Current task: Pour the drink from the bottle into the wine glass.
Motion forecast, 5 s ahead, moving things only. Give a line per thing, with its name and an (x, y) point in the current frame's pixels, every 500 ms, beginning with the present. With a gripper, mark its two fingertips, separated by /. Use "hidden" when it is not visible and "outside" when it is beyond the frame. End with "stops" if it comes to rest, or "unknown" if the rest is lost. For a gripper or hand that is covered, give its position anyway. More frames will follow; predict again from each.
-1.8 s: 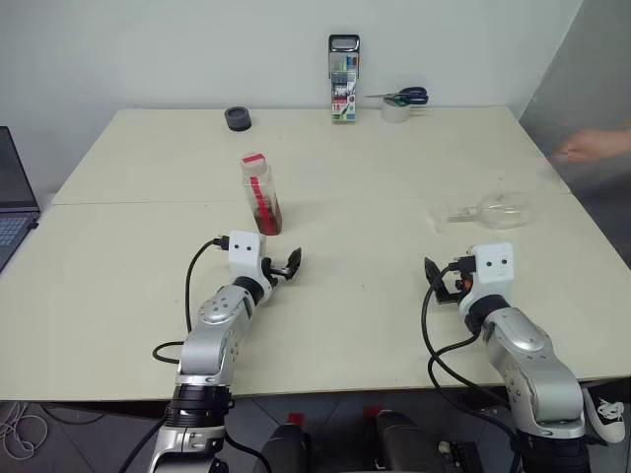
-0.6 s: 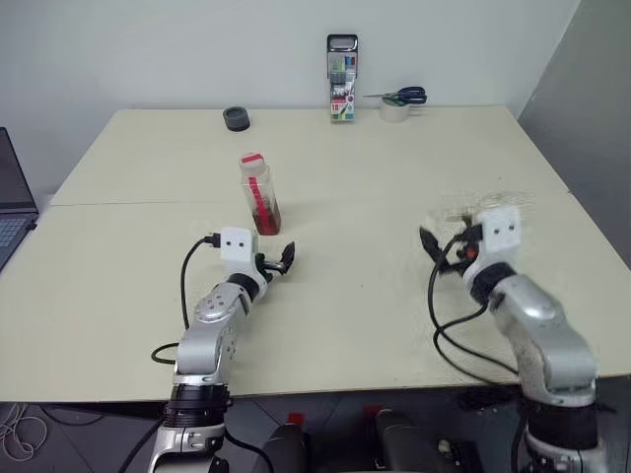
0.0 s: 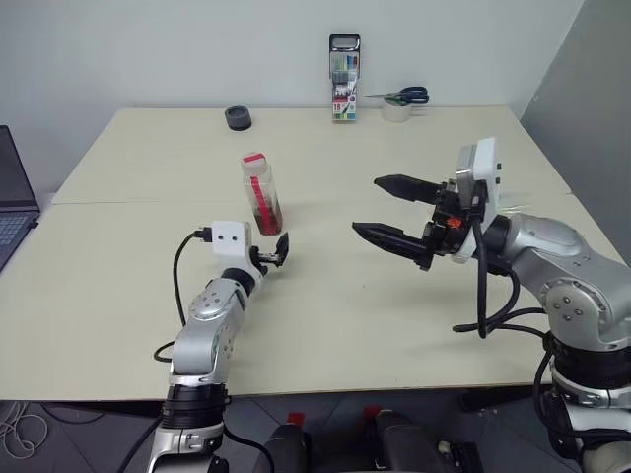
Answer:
clear drink bottle with red tape: (261, 196) (261, 196) (261, 196) (261, 196) (261, 196) (290, 199) (351, 210) (377, 219) (378, 218) (367, 224) (369, 238)
white bottle cap with red stripe: (253, 163) (253, 163) (253, 163) (253, 163) (251, 162) (284, 164) (353, 172) (381, 180) (383, 178) (370, 179) (372, 194)
left gripper: (234, 231)/(288, 232) (213, 204)/(269, 205) (221, 186)/(274, 186) (227, 175)/(278, 174) (233, 175)/(275, 173) (272, 174)/(305, 179) (347, 180)/(372, 199) (385, 188)/(398, 215) (386, 186)/(399, 214) (380, 190)/(391, 221) (385, 206)/(393, 238)
right gripper: (352, 225)/(374, 180) (351, 222)/(377, 184) (350, 219)/(377, 182) (350, 218)/(378, 180) (351, 217)/(379, 180) (350, 209)/(380, 173) (351, 192)/(385, 159) (355, 188)/(391, 158) (361, 188)/(391, 165) (355, 189)/(373, 163) (364, 215)/(383, 178)

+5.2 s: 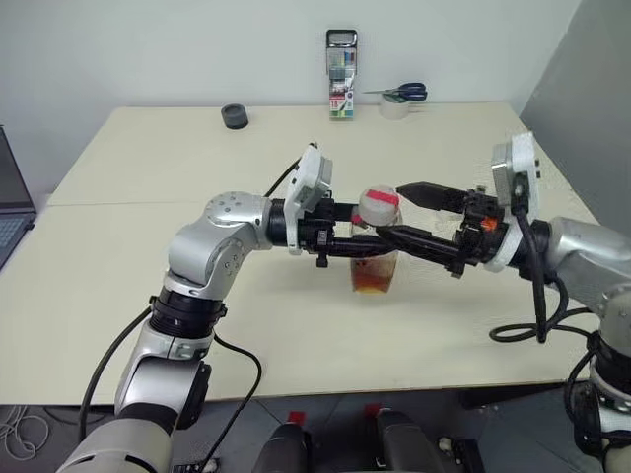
clear drink bottle with red tape: (375, 245) (377, 239) (380, 232) (381, 229) (385, 235) (387, 232) (388, 229) (389, 230) (391, 232) stops
white bottle cap with red stripe: (379, 204) (382, 196) (386, 188) (389, 185) (395, 191) (395, 189) (398, 186) (398, 186) (399, 188) (402, 186) (403, 185)
left gripper: (390, 214)/(398, 245) (393, 208)/(402, 238) (395, 202)/(406, 231) (397, 197)/(408, 229) (399, 203)/(412, 236) (400, 201)/(413, 233) (401, 199)/(415, 230) (402, 200)/(415, 232) stops
right gripper: (375, 230)/(396, 189) (368, 215)/(390, 181) (361, 200)/(383, 173) (363, 196)/(384, 165) (385, 207)/(406, 166) (377, 193)/(402, 160) (372, 186)/(392, 164) (372, 192)/(387, 164) (375, 195)/(391, 158) (374, 186)/(407, 147) (371, 187)/(409, 152)

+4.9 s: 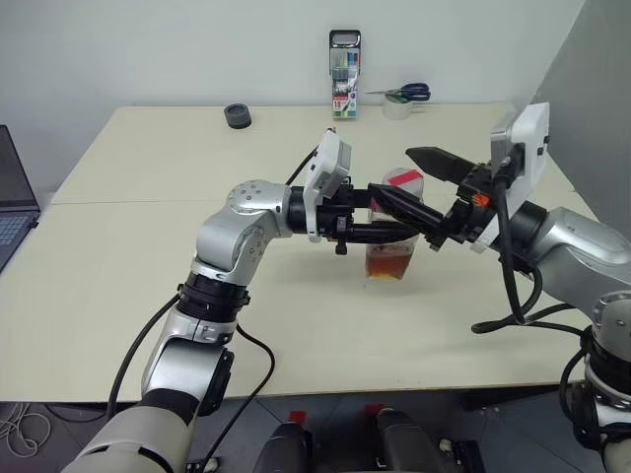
right gripper: (368, 185)/(405, 151) (385, 195)/(422, 158) (401, 201)/(439, 163) (409, 201)/(444, 165) (390, 200)/(425, 163) (379, 191)/(415, 156) (388, 192)/(423, 159) (401, 196)/(435, 164) (403, 196)/(435, 164) (394, 190)/(421, 162) (385, 184)/(408, 159)

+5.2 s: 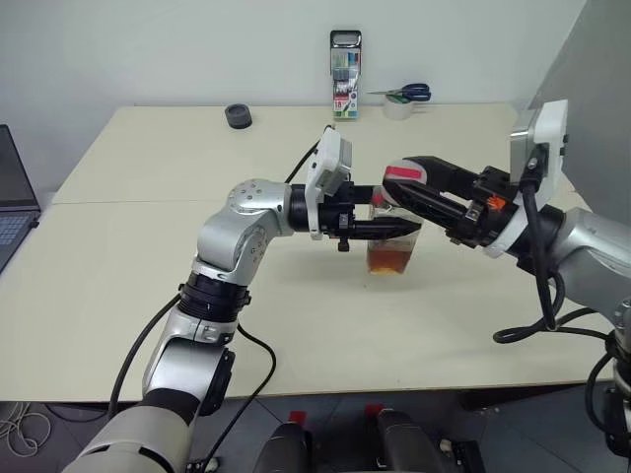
clear drink bottle with red tape: (395, 223) (397, 226) (395, 226) (393, 227) (383, 222) (344, 193) (305, 164) (257, 151) (238, 172) (219, 192) (214, 195)
white bottle cap with red stripe: (403, 179) (437, 156) (461, 171) (473, 225) (483, 268) (485, 270) stops
left gripper: (408, 195)/(422, 226) (410, 199)/(423, 231) (407, 200)/(420, 231) (405, 201)/(418, 232) (392, 197)/(408, 225) (343, 170)/(367, 187) (294, 142)/(325, 150) (238, 130)/(274, 129) (217, 152)/(252, 150) (197, 173)/(231, 171) (182, 182)/(233, 180)
right gripper: (382, 181)/(402, 159) (413, 158)/(436, 139) (439, 171)/(464, 157) (453, 225)/(478, 212) (457, 262)/(482, 250) (425, 241)/(452, 220) (394, 220)/(421, 190) (365, 206)/(394, 168) (357, 199)/(386, 161) (349, 192)/(379, 155) (354, 193)/(385, 156)

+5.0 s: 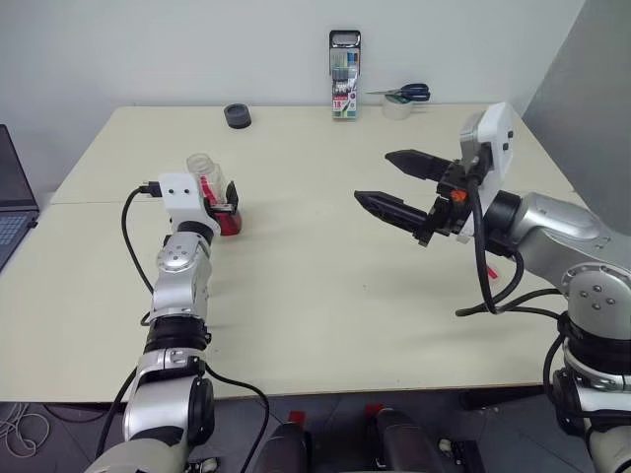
clear drink bottle with red tape: (214, 195) (212, 196) (210, 197) (208, 197) (205, 199) (201, 201) (198, 201) (193, 203) (190, 206) (195, 202) (201, 200)
white bottle cap with red stripe: (488, 272) (487, 271) (485, 270) (484, 270) hidden hidden hidden (469, 266) (461, 264) (470, 266) (475, 268)
clear wine glass: (485, 212) (483, 211) (481, 210) (480, 210) (477, 208) (470, 204) (454, 190) (414, 188) (395, 199) (322, 194) (311, 197)
left gripper: (182, 182)/(233, 180) (235, 197)/(276, 210) (302, 208)/(329, 240) (324, 220)/(341, 261) (314, 222)/(331, 263) (311, 221)/(328, 263) (308, 225)/(326, 267) (288, 241)/(311, 280) (264, 244)/(295, 277) (219, 252)/(261, 274) (194, 260)/(241, 279)
right gripper: (354, 193)/(385, 156) (398, 207)/(438, 181) (450, 220)/(503, 206) (465, 209)/(515, 209) (453, 197)/(488, 208) (449, 188)/(465, 211) (439, 197)/(448, 202) (400, 209)/(411, 206) (385, 221)/(397, 218) (316, 216)/(327, 212) (304, 217)/(324, 208)

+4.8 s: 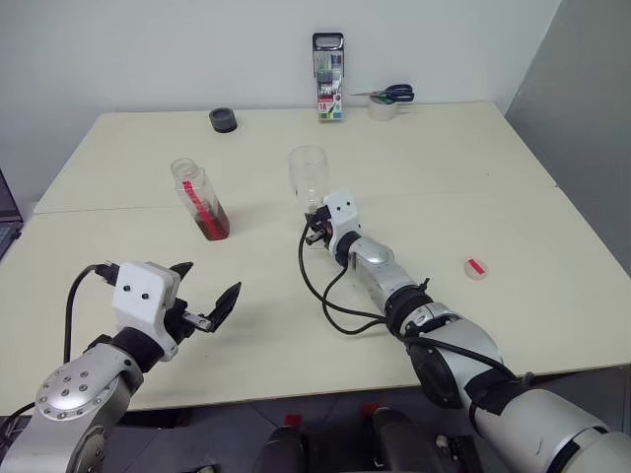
clear drink bottle with red tape: (201, 200) (201, 200) (204, 199) (206, 198) (209, 197) (210, 196) (211, 196) (211, 196) (212, 195) (234, 166) (256, 148)
left gripper: (193, 263)/(241, 282) (195, 255)/(242, 276) (188, 228)/(233, 246) (180, 201)/(225, 217) (176, 195)/(224, 204) (177, 189)/(226, 195) (179, 186)/(230, 189) (187, 197)/(235, 199) (195, 191)/(231, 196) (220, 159)/(252, 171) (243, 132)/(264, 154)
right gripper: (309, 217)/(319, 213) (297, 218)/(330, 201) (322, 228)/(350, 201) (347, 237)/(369, 201) (354, 229)/(372, 186) (348, 225)/(366, 180) (344, 221)/(362, 175) (343, 215)/(364, 171) (344, 211)/(365, 168) (350, 205)/(378, 163) (354, 202)/(387, 163)

